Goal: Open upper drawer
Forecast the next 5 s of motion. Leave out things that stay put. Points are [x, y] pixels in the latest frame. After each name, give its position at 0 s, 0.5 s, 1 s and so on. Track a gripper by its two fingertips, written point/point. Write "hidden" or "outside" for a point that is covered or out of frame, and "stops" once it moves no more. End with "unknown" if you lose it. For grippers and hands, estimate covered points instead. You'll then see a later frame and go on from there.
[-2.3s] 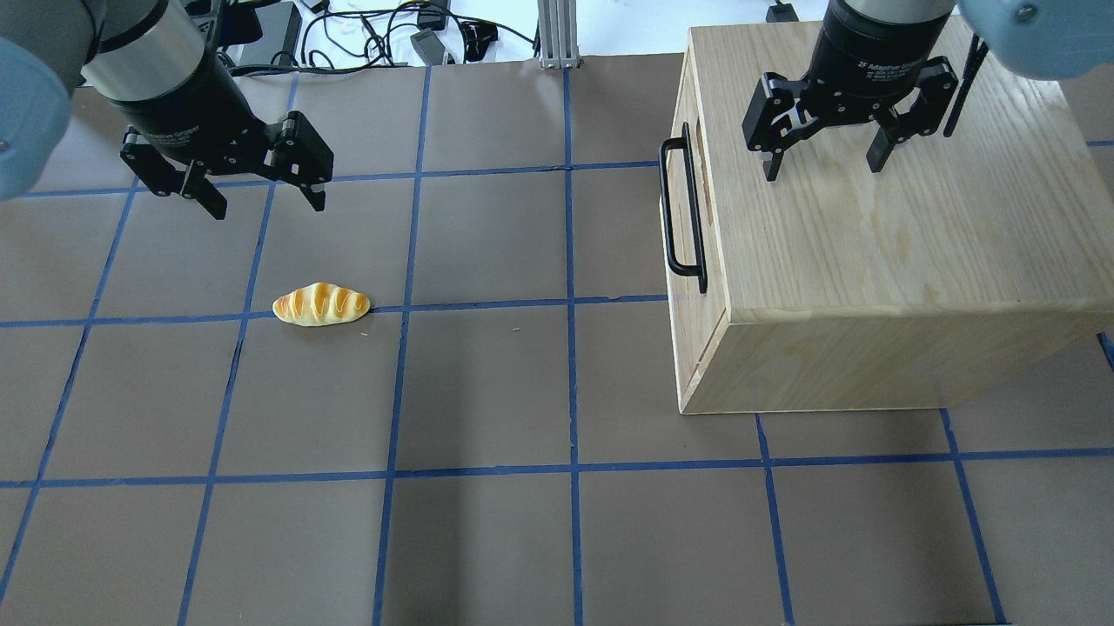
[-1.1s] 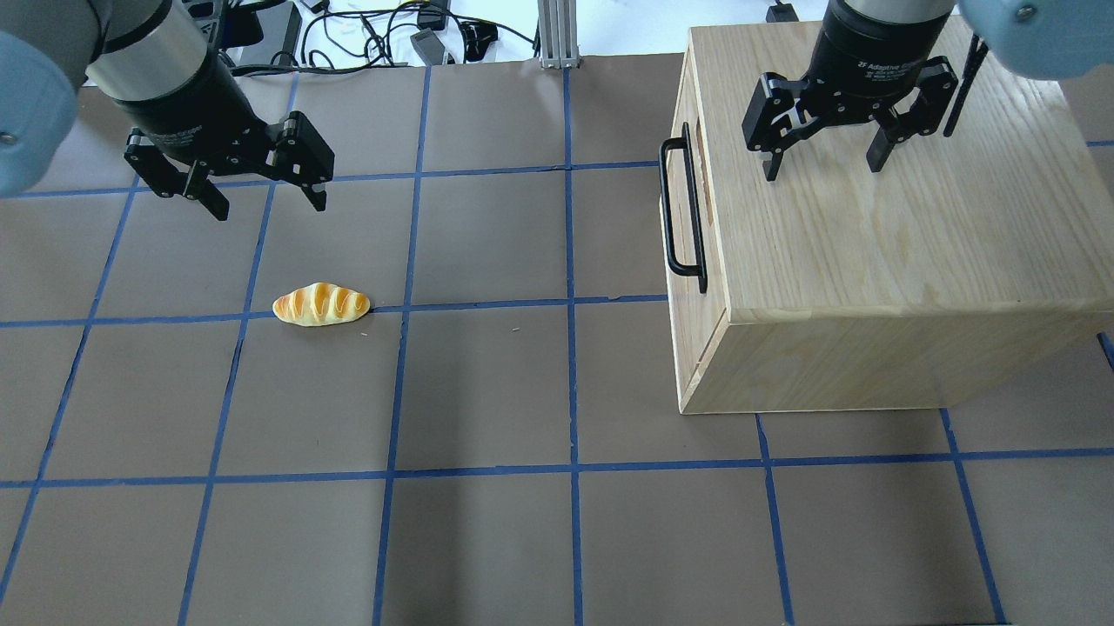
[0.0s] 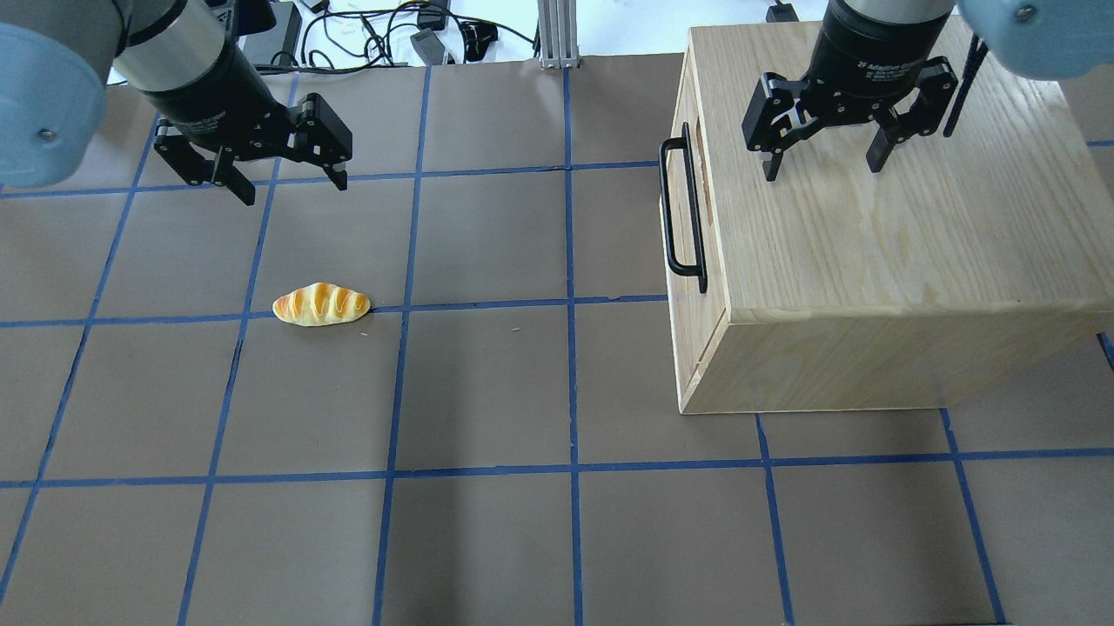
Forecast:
robot's left gripper: [252, 200]/[339, 186] [351, 188]/[432, 170] [458, 183]/[535, 167] [531, 194]/[606, 176] [561, 202]/[635, 186] [574, 210]/[648, 195] [581, 212]/[655, 197] [591, 210]/[664, 196] [595, 211]/[668, 199] [592, 207]/[665, 198] [582, 203]/[654, 197]

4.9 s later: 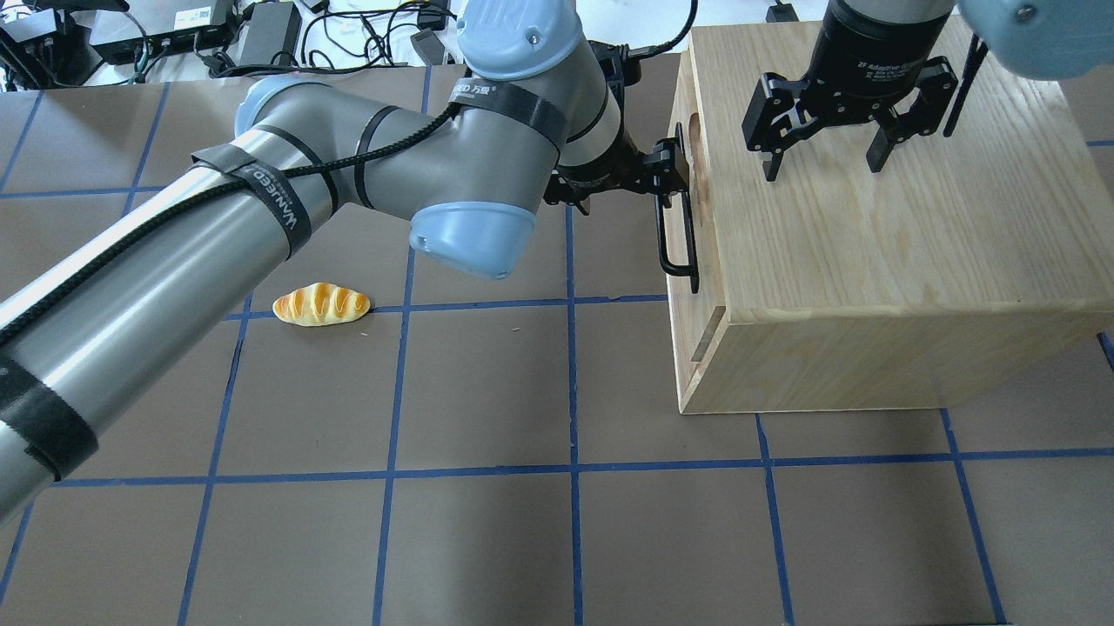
wooden upper drawer with black handle: [846, 202] [835, 202] [825, 203] [812, 203] [797, 203] [783, 203] [776, 203] [771, 203] [758, 203] [744, 205] [736, 205]
robot's left gripper: [583, 204]/[655, 197] [577, 200]/[649, 194] [567, 197]/[639, 191] [547, 198]/[619, 194] [535, 198]/[607, 195] [522, 196]/[594, 193] [516, 195]/[587, 193] [512, 197]/[585, 196] [495, 193]/[567, 192] [482, 190]/[555, 193] [472, 188]/[544, 191]

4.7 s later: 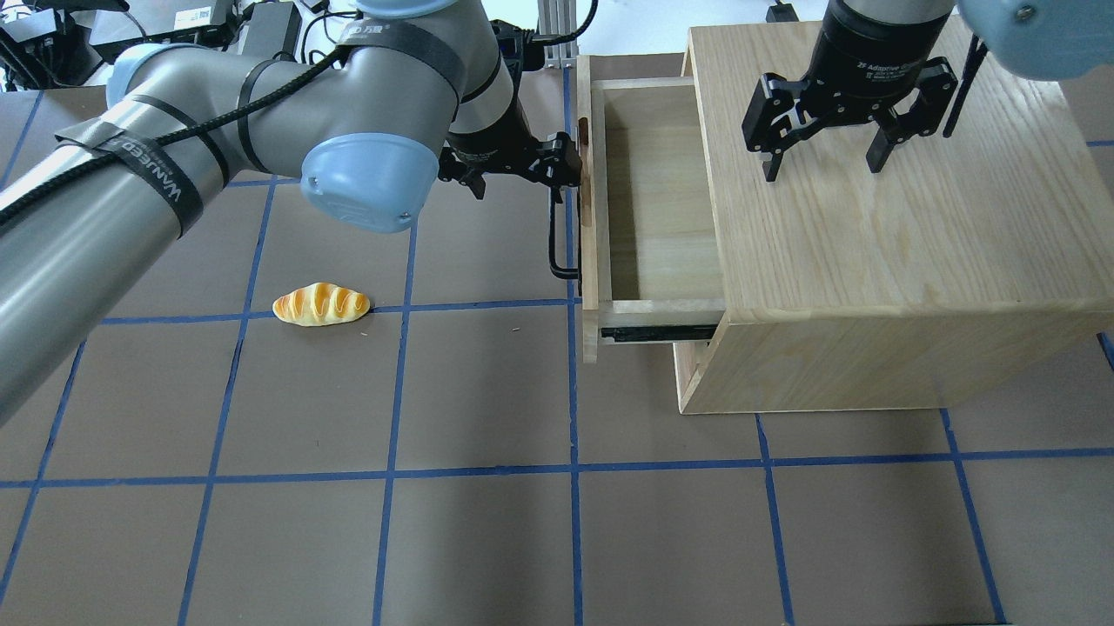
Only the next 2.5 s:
robot's left gripper: [479, 190]/[551, 193] [468, 185]/[540, 189] [462, 183]/[535, 187] [452, 179]/[529, 183] [375, 166]/[457, 162] [266, 173]/[354, 160]

